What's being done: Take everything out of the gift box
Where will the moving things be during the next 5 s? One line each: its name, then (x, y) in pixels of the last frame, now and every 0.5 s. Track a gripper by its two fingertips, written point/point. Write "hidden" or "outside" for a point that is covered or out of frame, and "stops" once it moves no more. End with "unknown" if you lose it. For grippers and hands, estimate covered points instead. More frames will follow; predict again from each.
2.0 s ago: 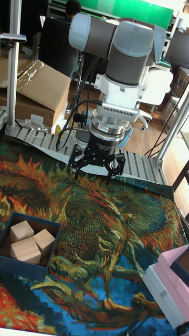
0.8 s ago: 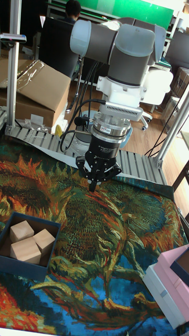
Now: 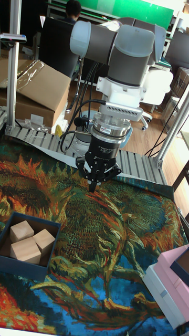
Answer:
black two-finger gripper: (90, 192)/(93, 192) (90, 192)/(92, 192) (89, 192)/(92, 192) (89, 192)/(92, 192) (89, 192)/(91, 193) (82, 193)/(85, 193) (73, 193)/(76, 193) (63, 194)/(66, 194) (59, 197)/(62, 197) (61, 197)/(64, 197) (67, 198)/(70, 198)

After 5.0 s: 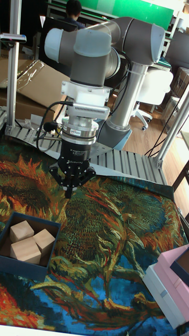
black two-finger gripper: (67, 198)/(70, 198) (69, 198)/(72, 198) (61, 190)/(63, 190) (44, 190)/(54, 189) (27, 197)/(38, 195) (20, 204)/(34, 201) (18, 211)/(32, 208) (15, 215)/(31, 212) (12, 217)/(29, 215) (12, 219)/(30, 217) (12, 223)/(30, 220)

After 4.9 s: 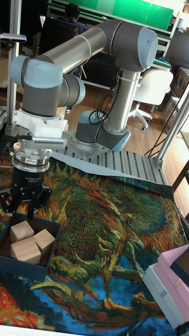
dark blue gift box: (27, 247) (27, 247) (27, 247) (27, 247) (27, 247) (27, 247) (27, 247) (27, 247) (28, 244) (28, 242) (30, 238)
small wooden block: (22, 233) (22, 233) (22, 233) (22, 233) (22, 233) (23, 233) (23, 234) (23, 234) (25, 228) (26, 224) (29, 213)
large wooden block: (26, 254) (26, 254) (26, 254) (26, 254) (26, 254) (26, 254) (26, 254) (26, 254) (26, 251) (26, 249) (26, 244)
small wooden block: (44, 242) (44, 242) (44, 242) (44, 242) (44, 242) (44, 242) (44, 242) (44, 242) (44, 241) (45, 240) (46, 237)
black two-finger gripper: (12, 222)/(30, 220) (10, 228)/(32, 220) (11, 231)/(33, 222) (13, 234)/(36, 225) (13, 237)/(35, 227) (13, 239)/(35, 229) (14, 240)/(35, 230) (14, 242)/(34, 232) (16, 236)/(35, 226) (17, 231)/(37, 222) (20, 219)/(40, 211)

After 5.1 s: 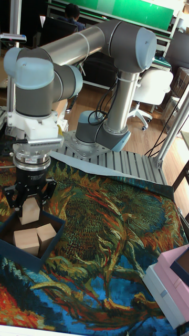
small wooden block: (30, 211) (33, 202) (40, 194) (46, 189) (47, 189) (47, 193) (48, 197) (49, 203) (49, 206) (49, 209) (49, 211)
black two-finger gripper: (20, 217)/(41, 209) (24, 208)/(44, 201) (31, 199)/(50, 195) (37, 194)/(56, 191) (37, 193)/(57, 191) (38, 197)/(57, 195) (39, 201)/(57, 200) (40, 207)/(58, 206) (40, 210)/(58, 209) (39, 211)/(59, 210) (40, 211)/(61, 209)

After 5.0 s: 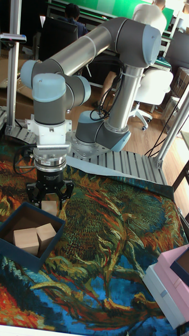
dark blue gift box: (30, 238) (29, 238) (28, 239) (28, 239) (28, 239) (28, 240) (26, 243) (25, 246) (25, 248) stops
large wooden block: (26, 243) (25, 244) (25, 245) (25, 245) (25, 245) (25, 246) (23, 249) (22, 252) (22, 255) stops
small wooden block: (46, 236) (45, 236) (45, 237) (45, 237) (45, 237) (44, 238) (43, 240) (42, 243) (42, 245) stops
black two-finger gripper: (40, 211)/(61, 209) (33, 209)/(55, 207) (27, 212)/(49, 208) (20, 218)/(43, 213) (13, 224)/(37, 218) (10, 230)/(36, 223) (8, 236)/(33, 232) (7, 240)/(33, 238) (6, 243)/(35, 241) (6, 248)/(37, 245) (7, 252)/(39, 249)

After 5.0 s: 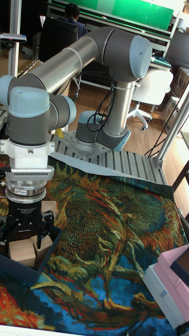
dark blue gift box: (25, 248) (24, 249) (23, 249) stops
large wooden block: (22, 255) (21, 256) (20, 256) (18, 257) (17, 258) (20, 247) (35, 239) (49, 241) (63, 243) (65, 250) (65, 257)
small wooden block: (42, 245) (41, 245) (40, 246) (39, 247) (39, 247) (39, 247) (40, 246) stops
black two-finger gripper: (7, 252)/(39, 249) (5, 255)/(36, 252) (4, 257)/(34, 255) (3, 260)/(32, 258) (3, 262)/(31, 260) (6, 253)/(34, 250) (21, 244)/(50, 242) (35, 247)/(64, 245) (49, 249)/(77, 247) (51, 256)/(79, 254) (51, 263)/(79, 261)

